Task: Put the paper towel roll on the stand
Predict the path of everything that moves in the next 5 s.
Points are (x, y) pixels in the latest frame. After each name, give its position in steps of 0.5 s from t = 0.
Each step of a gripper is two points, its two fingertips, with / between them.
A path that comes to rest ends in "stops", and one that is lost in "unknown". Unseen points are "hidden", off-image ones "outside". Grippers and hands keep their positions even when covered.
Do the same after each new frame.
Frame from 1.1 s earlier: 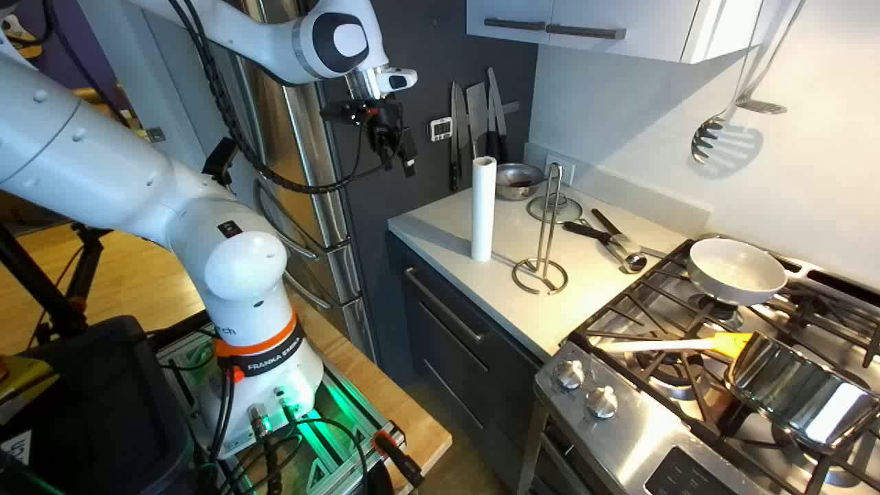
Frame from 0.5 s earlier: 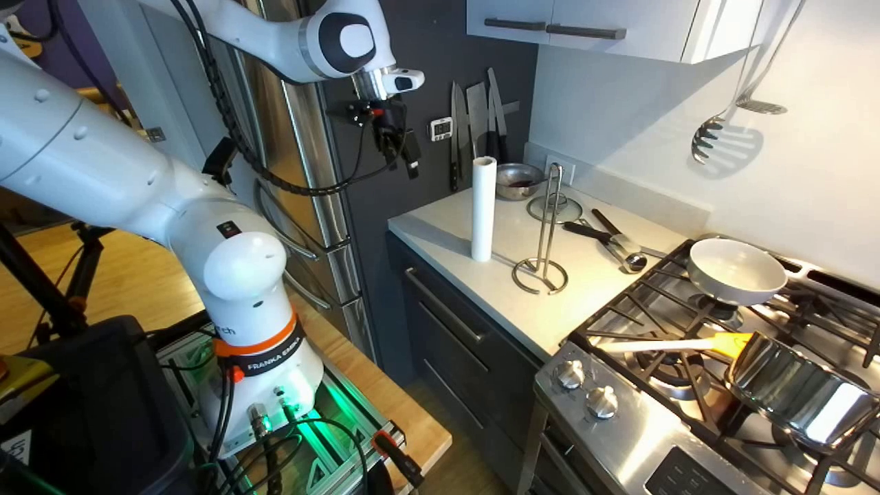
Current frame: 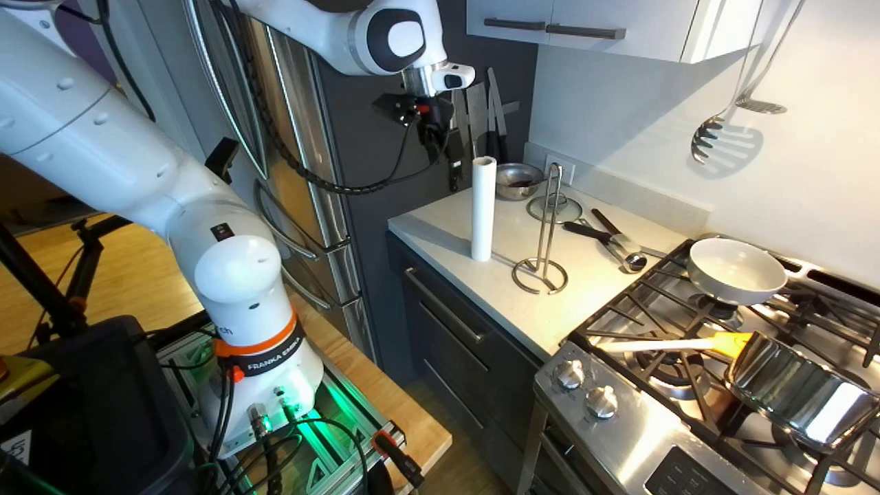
white paper towel roll: (483, 209) (483, 209) (483, 209) (483, 209) (483, 209) (483, 209) (483, 206) (484, 197) (486, 175) (501, 122) (533, 84)
gripper: (457, 176)/(438, 166) (471, 166)/(448, 157) (474, 165)/(452, 155) (485, 171)/(463, 160) (491, 173)/(468, 162) (491, 176)/(472, 167) (496, 173)/(474, 164) (491, 171)/(482, 168) (488, 138)/(487, 137) (498, 68)/(497, 68) (527, 19)/(525, 20)

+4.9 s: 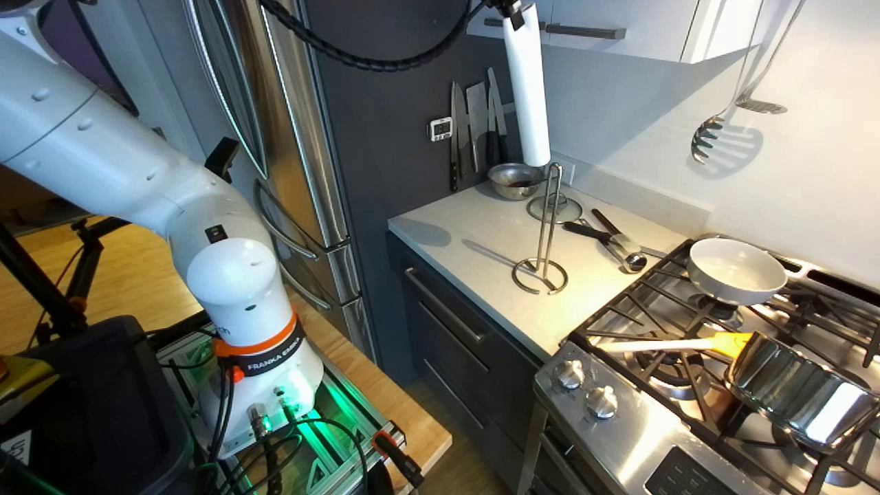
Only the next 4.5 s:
white paper towel roll: (528, 87) (545, 80) (553, 86) (559, 91) (560, 95) (560, 108) (559, 136) (554, 196) (549, 223) (549, 223)
gripper: (522, 27)/(520, 27) (538, 15)/(536, 16) (550, 26)/(548, 26) (558, 31)/(556, 32) (561, 33)/(559, 34) (563, 52)/(560, 52) (569, 60)/(555, 60) (579, 46)/(546, 46) (579, 45)/(544, 45) (565, 59)/(532, 55)

